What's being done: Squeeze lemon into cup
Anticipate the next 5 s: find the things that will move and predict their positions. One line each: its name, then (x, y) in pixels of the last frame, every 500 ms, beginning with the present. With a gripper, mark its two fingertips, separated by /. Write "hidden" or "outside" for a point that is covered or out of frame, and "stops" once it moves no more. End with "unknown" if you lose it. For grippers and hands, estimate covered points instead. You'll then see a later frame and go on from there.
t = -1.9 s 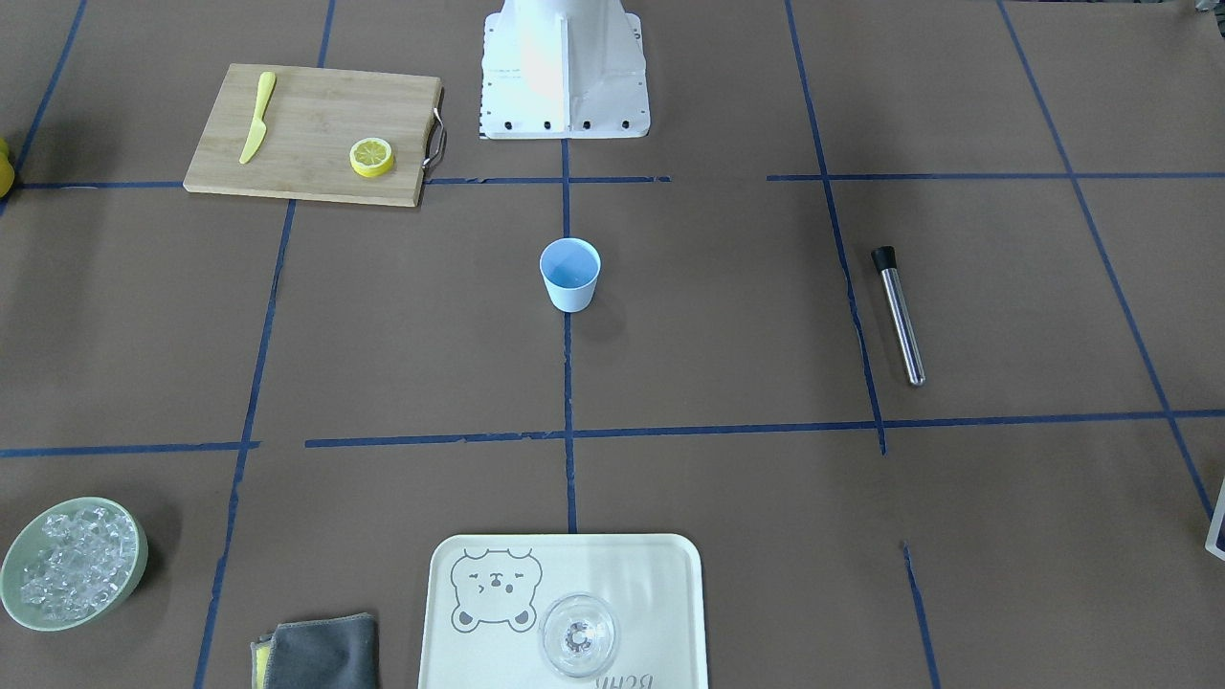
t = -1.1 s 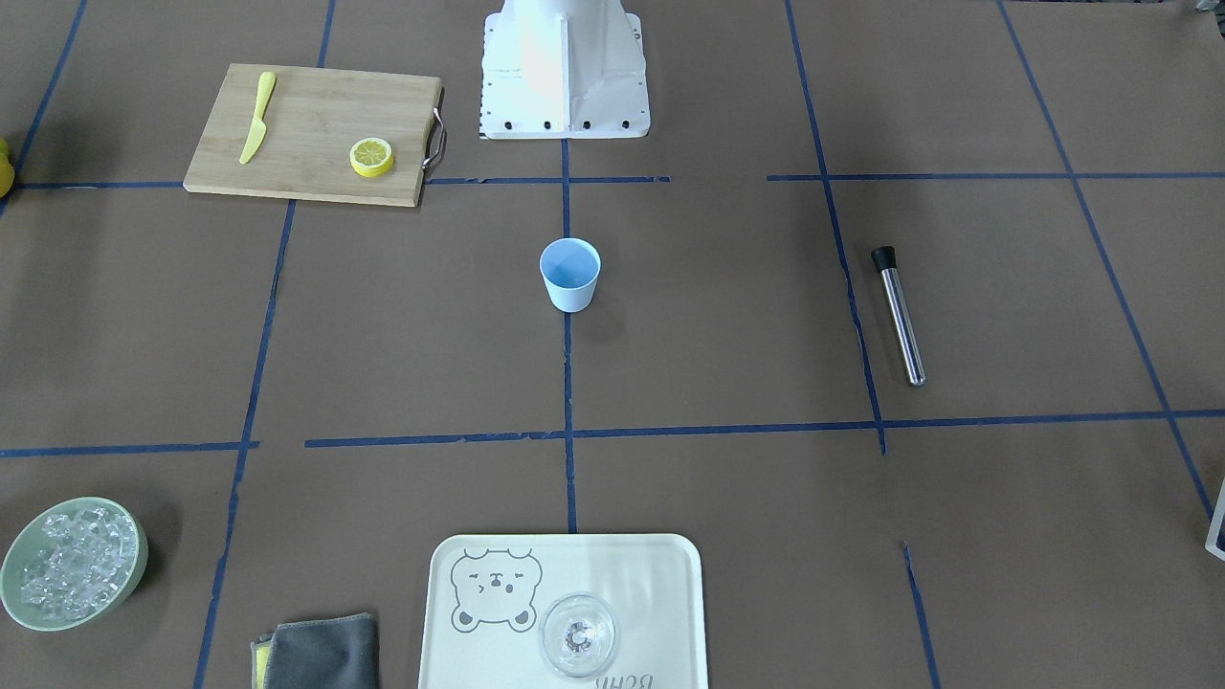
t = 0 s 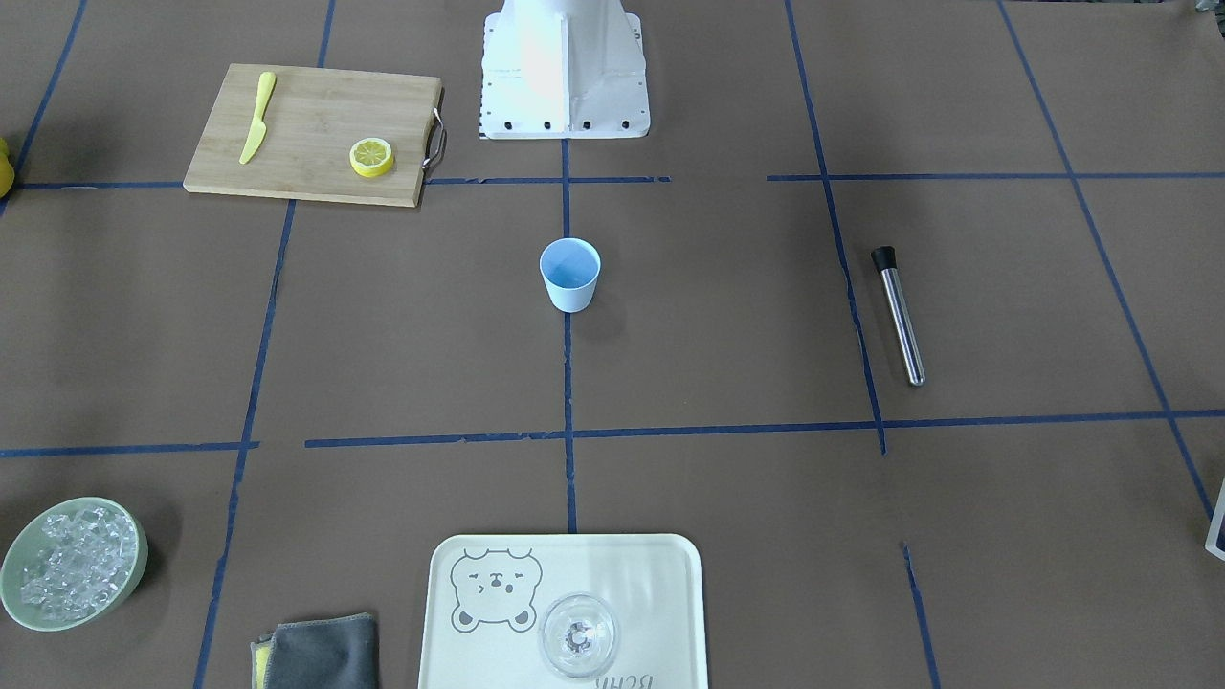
robot's right gripper: outside (41, 202)/outside (243, 162)/(169, 169) (350, 131)/(285, 135) (392, 136)/(331, 141) (403, 141)/(343, 145) (410, 151)/(350, 154) (406, 156)/(348, 158) (399, 160)/(350, 162) (396, 160)/(356, 162) (387, 169)/(355, 169)

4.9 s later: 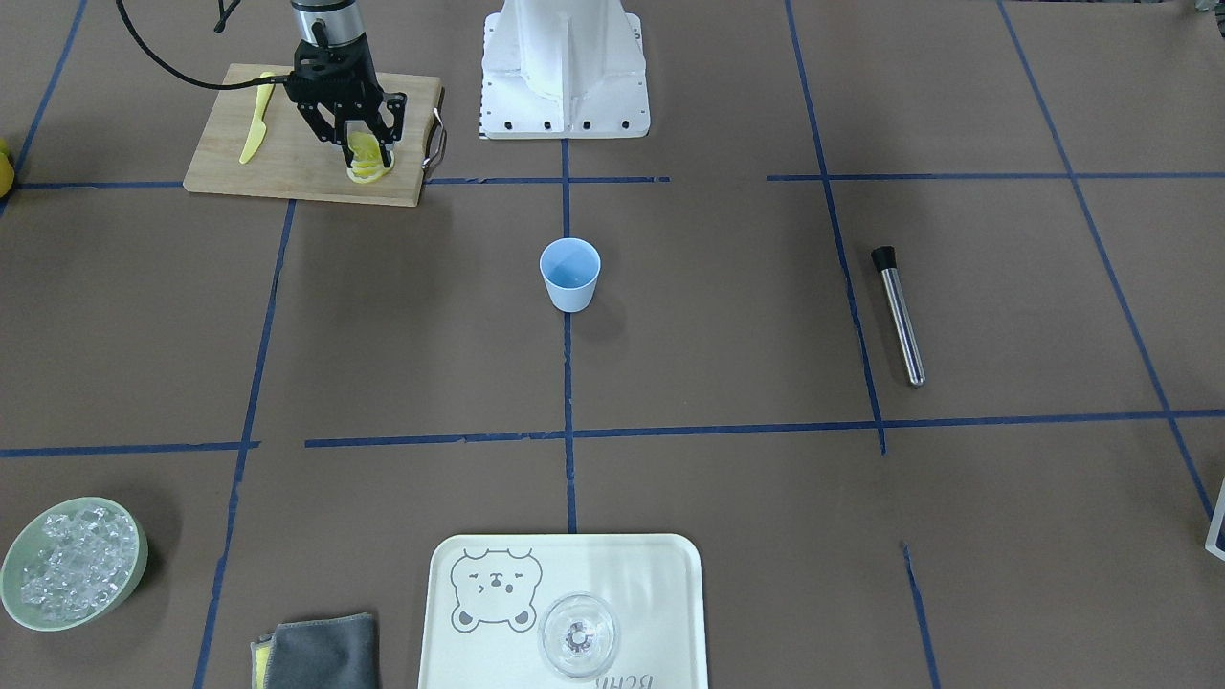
yellow lemon piece: (366, 151) (379, 153) (392, 156) (430, 171) (504, 204) (550, 231) (558, 250) (565, 269) stops
robot's right gripper: (389, 167)/(357, 168) (375, 179)/(342, 179) (386, 186)/(360, 185) (442, 192)/(412, 192) (526, 223)/(496, 222) (568, 255)/(543, 253) (581, 258)/(557, 257) (596, 254)/(540, 252) (597, 250)/(524, 250) (451, 285)/(367, 300) (143, 326)/(43, 345)

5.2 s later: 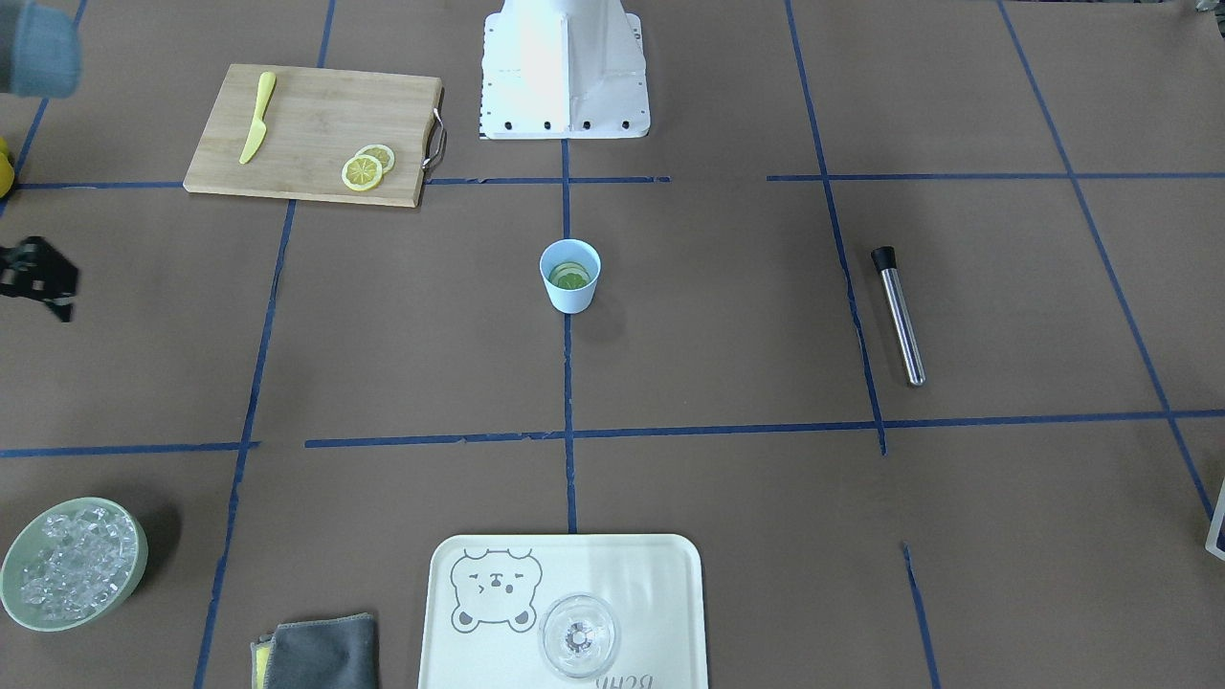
steel muddler with black tip: (898, 316) (898, 316) (898, 316) (898, 316) (898, 316) (898, 316) (898, 314) (898, 313) (887, 313) (842, 316) (770, 294)
robot's left gripper: outside outside/(1153, 266) (1121, 335)/(1044, 312) (972, 356)/(933, 353) (941, 370)/(904, 368) (932, 367)/(895, 366) (928, 366)/(891, 364) (921, 366)/(897, 365) (909, 362)/(890, 360) (856, 367)/(834, 358) (748, 333)/(727, 315)
robot's right gripper: (21, 324)/outside outside outside outside outside outside stops

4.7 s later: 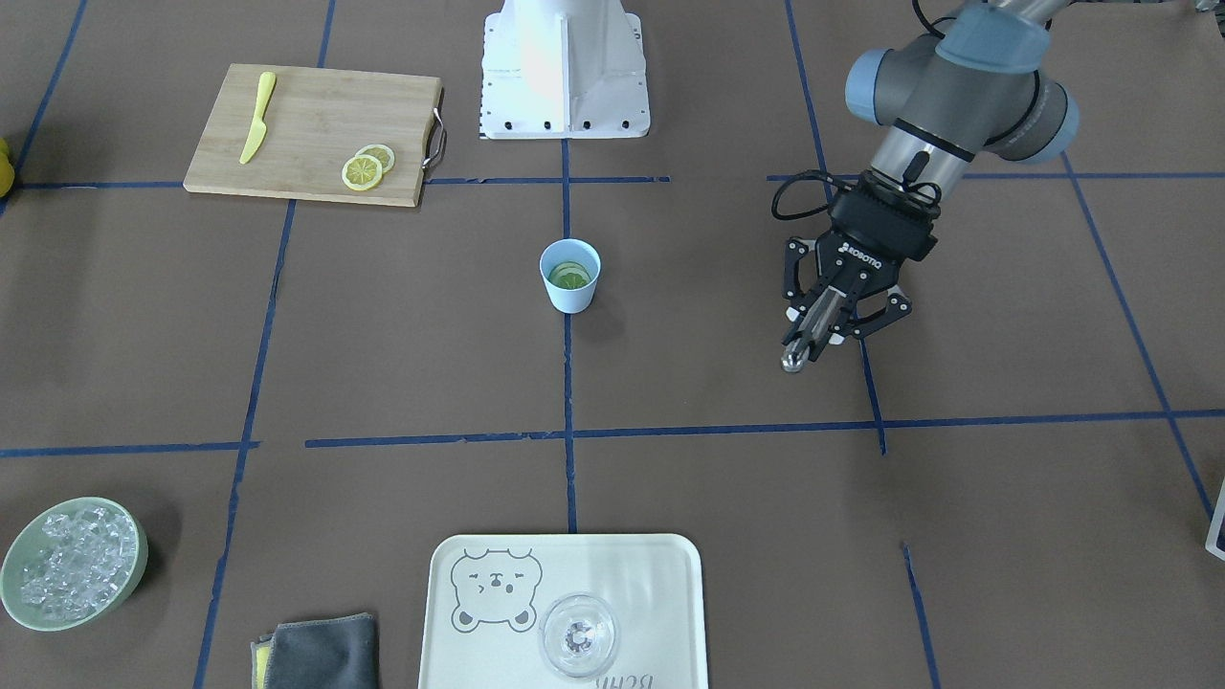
steel muddler with black tip: (821, 318) (724, 272) (626, 226) (585, 220) (569, 231) (552, 241) (549, 241) (560, 243) (663, 281) (765, 318) (842, 322)
robot's left gripper: (807, 360)/(785, 347) (701, 292)/(682, 270) (604, 227)/(594, 204) (532, 194)/(522, 172) (519, 216)/(510, 196) (525, 234)/(514, 215) (523, 232)/(512, 213) (542, 249)/(528, 228) (598, 310)/(581, 289) (737, 360)/(717, 343) (887, 367)/(865, 356)

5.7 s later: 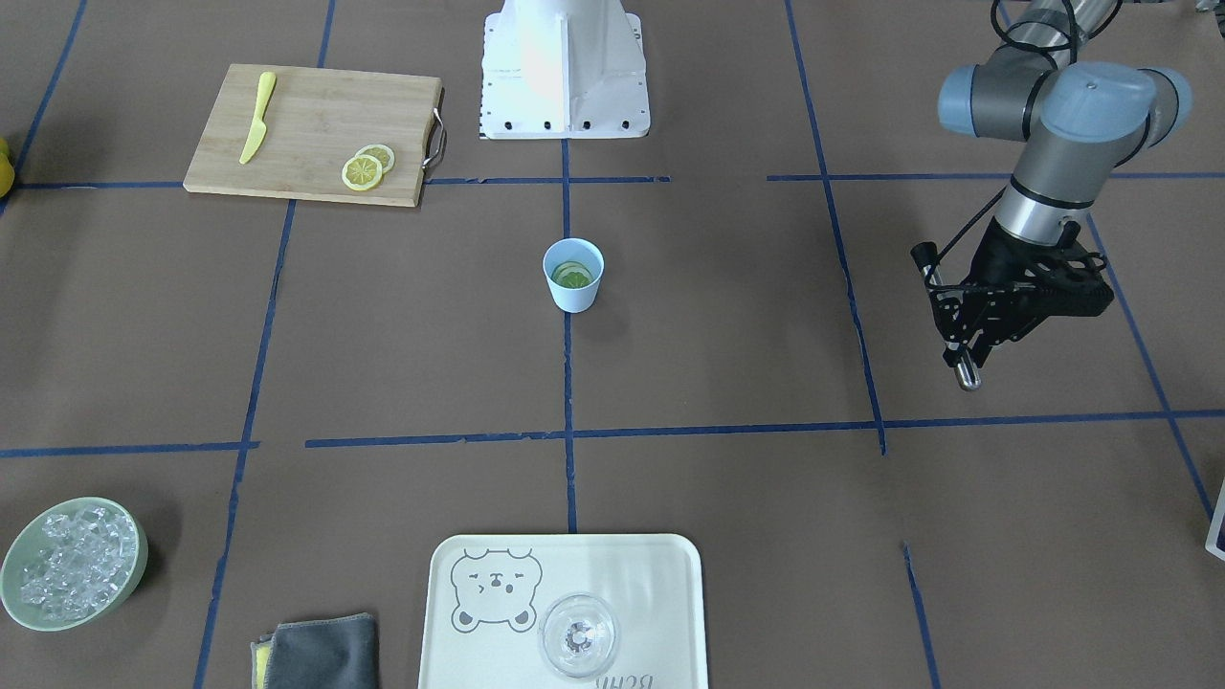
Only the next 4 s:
steel muddler with black tip: (947, 316) (915, 308) (897, 303) stops
robot's left gripper: (972, 367)/(952, 367) (942, 362)/(922, 362) (909, 351)/(890, 351) (913, 351)/(886, 351) (956, 349)/(893, 341) (1196, 344)/(1110, 325) outside outside outside

